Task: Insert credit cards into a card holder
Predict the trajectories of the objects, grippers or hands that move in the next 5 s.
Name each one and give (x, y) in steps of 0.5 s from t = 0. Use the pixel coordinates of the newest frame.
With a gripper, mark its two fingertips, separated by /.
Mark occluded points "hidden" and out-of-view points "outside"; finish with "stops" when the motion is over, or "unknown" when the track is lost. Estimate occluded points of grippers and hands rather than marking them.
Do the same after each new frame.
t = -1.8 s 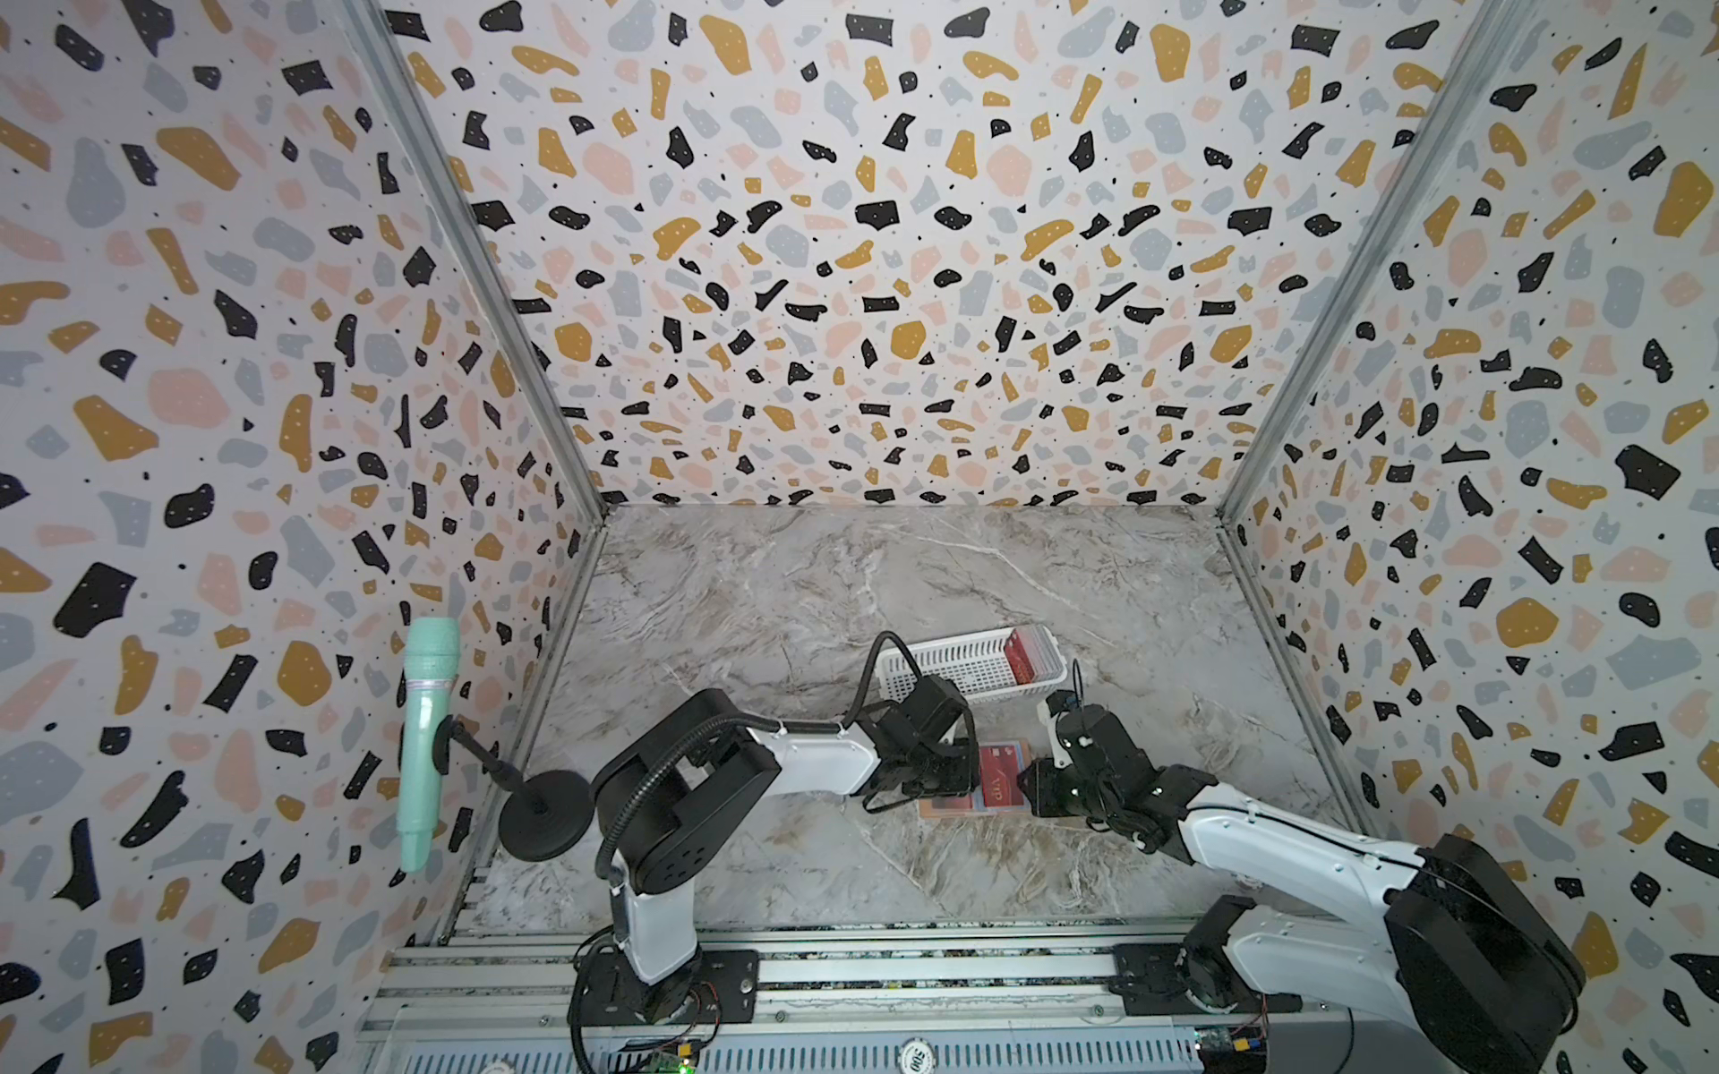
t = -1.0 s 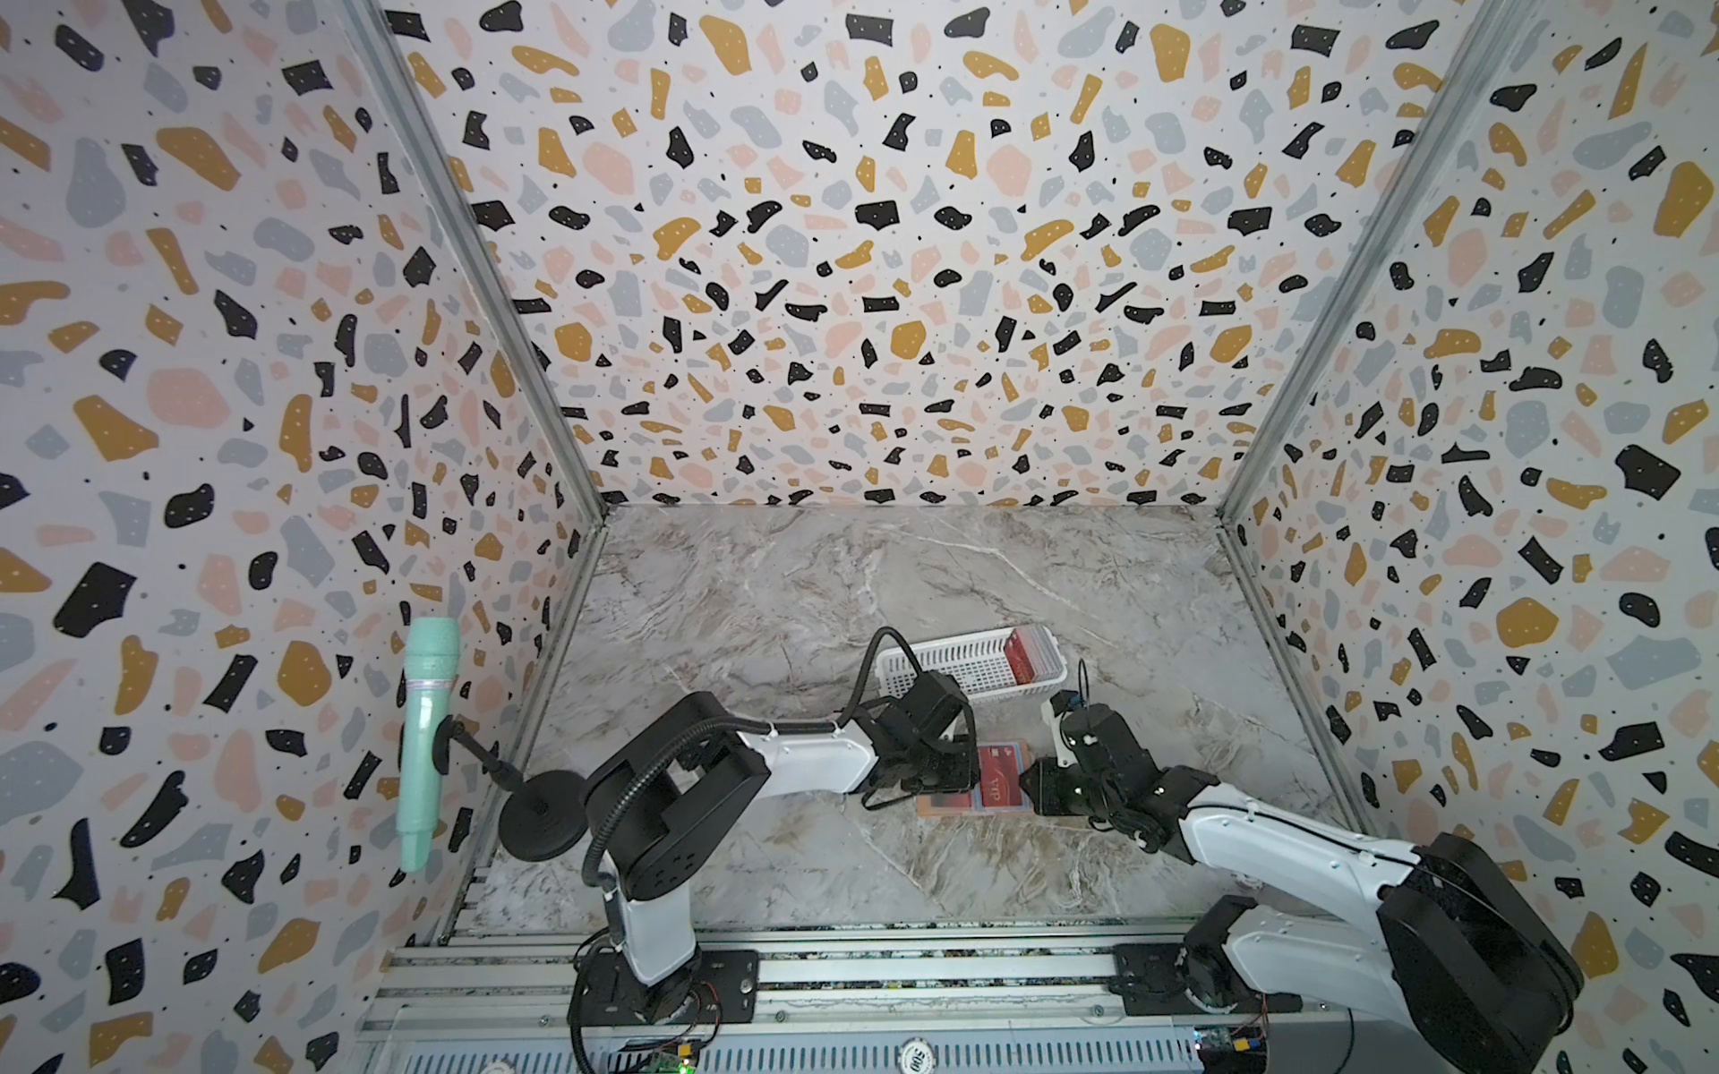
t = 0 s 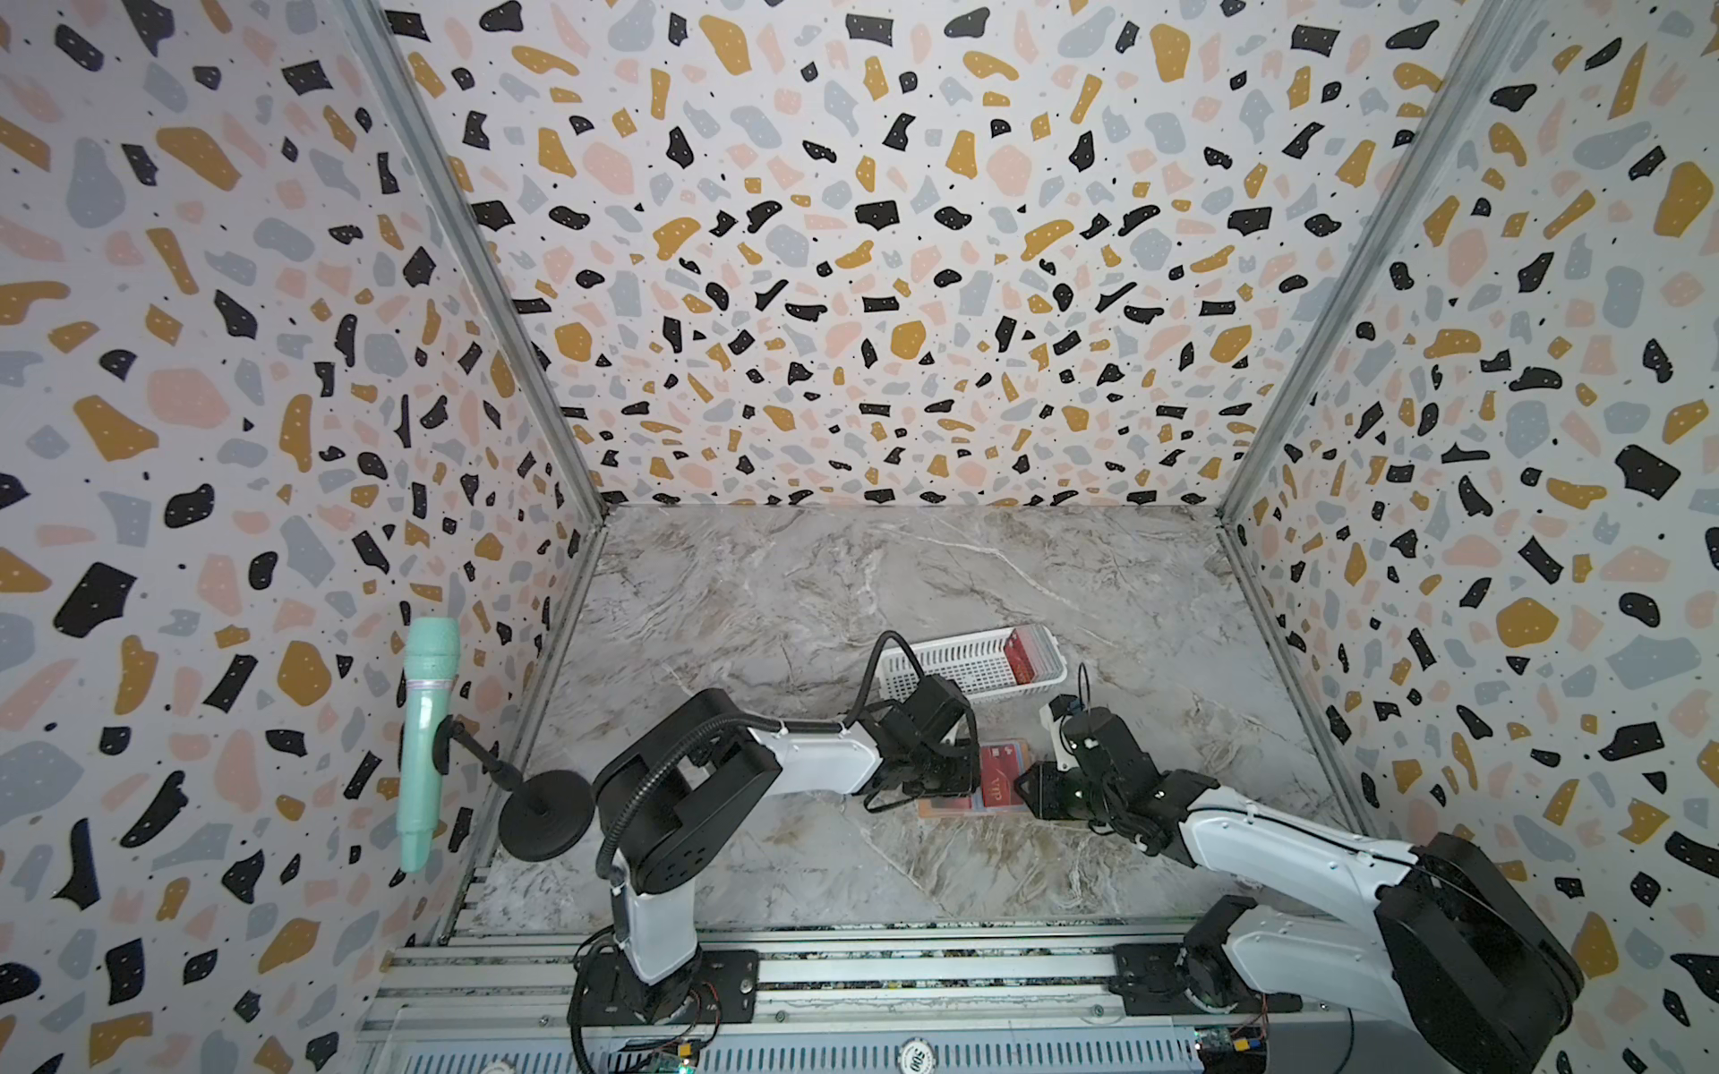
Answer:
red credit card: (999, 776) (999, 776) (999, 776) (998, 771) (1002, 768) (991, 765) (954, 776) stops
robot's left gripper: (976, 783)/(979, 783) (977, 783)/(979, 783) (977, 783)/(979, 783) (980, 782)/(982, 782) (982, 782)/(985, 782) (957, 745)/(965, 744) (933, 741)/(942, 740) (932, 735)/(940, 734) (969, 684)/(980, 683) (998, 655)/(1008, 654) (999, 666)/(1007, 665)
robot's right gripper: (1015, 785)/(1029, 786) (1011, 786)/(1024, 787) (1010, 787)/(1023, 788) (1004, 775)/(1014, 775) (1007, 777)/(1013, 778) (992, 772)/(1005, 772) (954, 771)/(980, 768) (959, 761)/(986, 758) (1021, 669)/(1062, 669) stops

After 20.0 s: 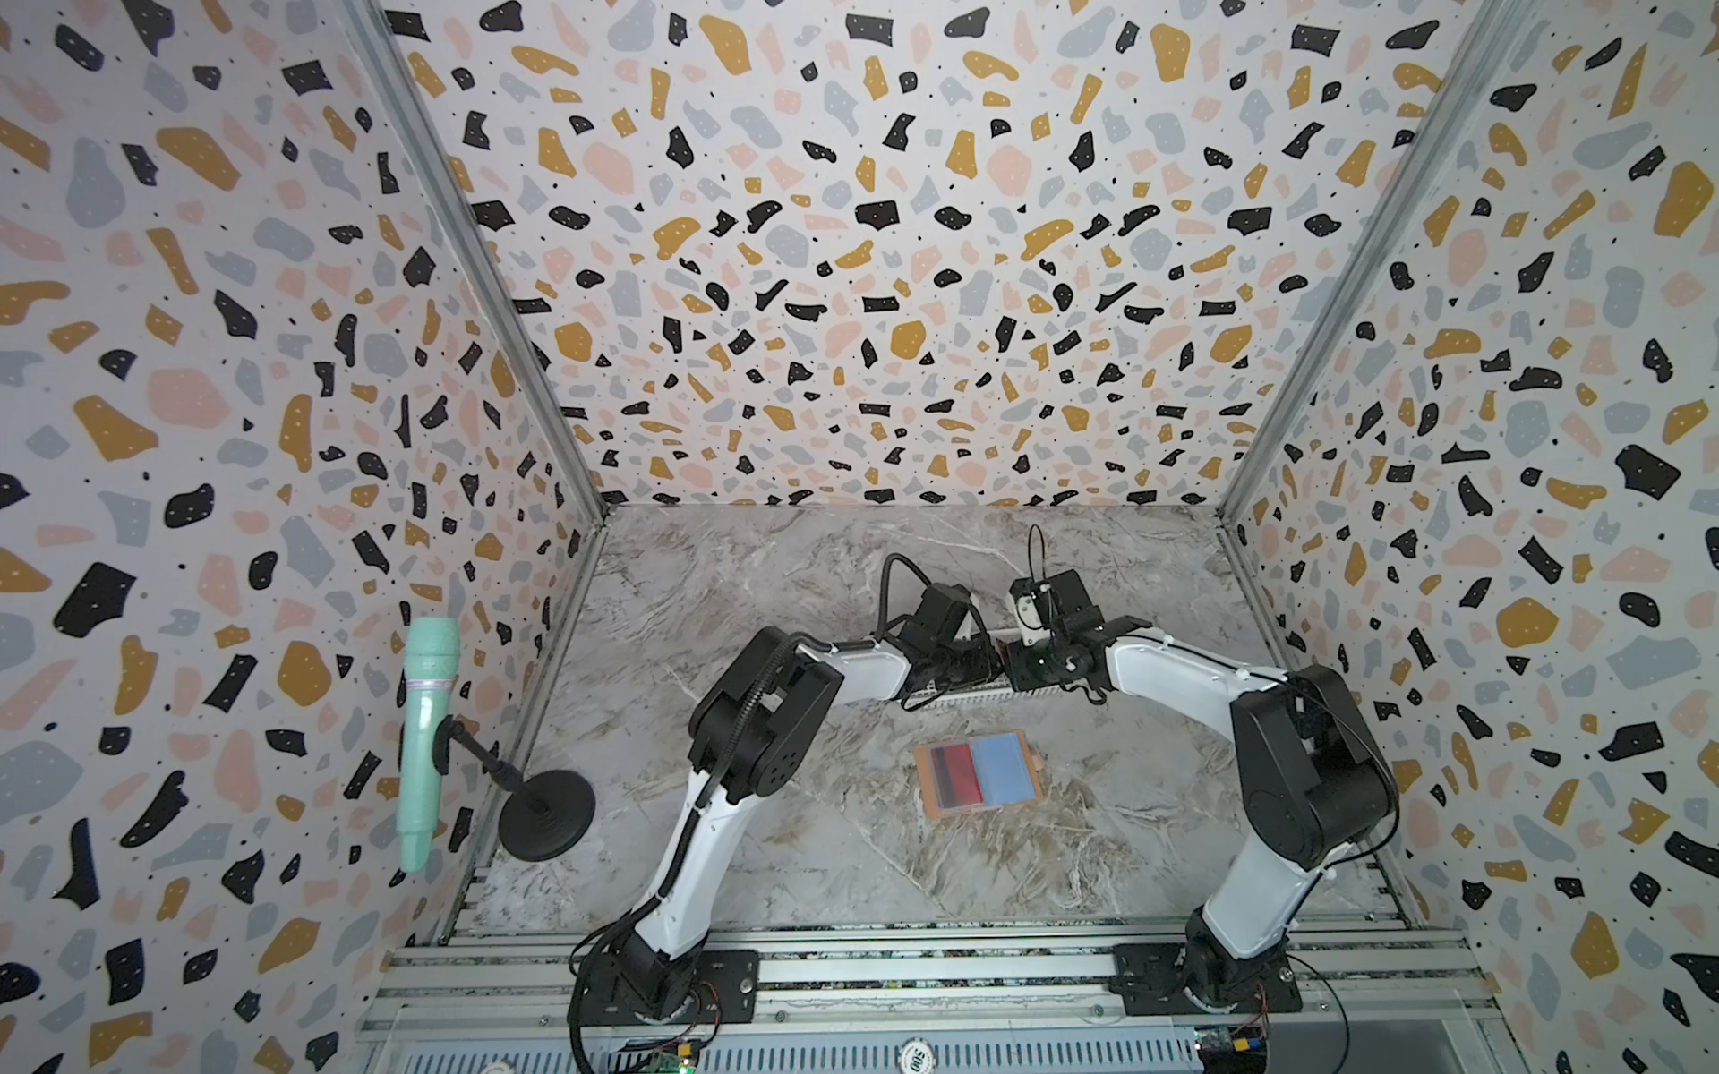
red credit card: (1005, 658) (1005, 658) (1010, 658) (1015, 657) (1019, 656) (1026, 655) (1031, 652) (1045, 642) (1077, 607) (1080, 618) (1062, 635)
robot's left gripper: (1001, 671)/(1009, 669) (1002, 672)/(1010, 670) (1002, 672)/(1010, 670) (1005, 671)/(1014, 669) (1010, 671)/(1018, 669) (1018, 668)/(1026, 665) (1022, 664)/(1030, 662) (1031, 663)/(1039, 661) (1044, 658)/(1052, 655) (1026, 671)/(1034, 669) (1001, 675)/(1010, 672)
robot's right gripper: (1007, 668)/(1020, 666) (1009, 667)/(1022, 665) (1021, 663)/(1031, 661) (1032, 661)/(1037, 660) (1042, 658)/(1046, 657) (1046, 659)/(1052, 658) (1048, 662)/(1051, 662) (1058, 647)/(1060, 647) (1083, 620)/(1085, 620) (1086, 634)/(1088, 633) (1074, 659)/(1075, 659)

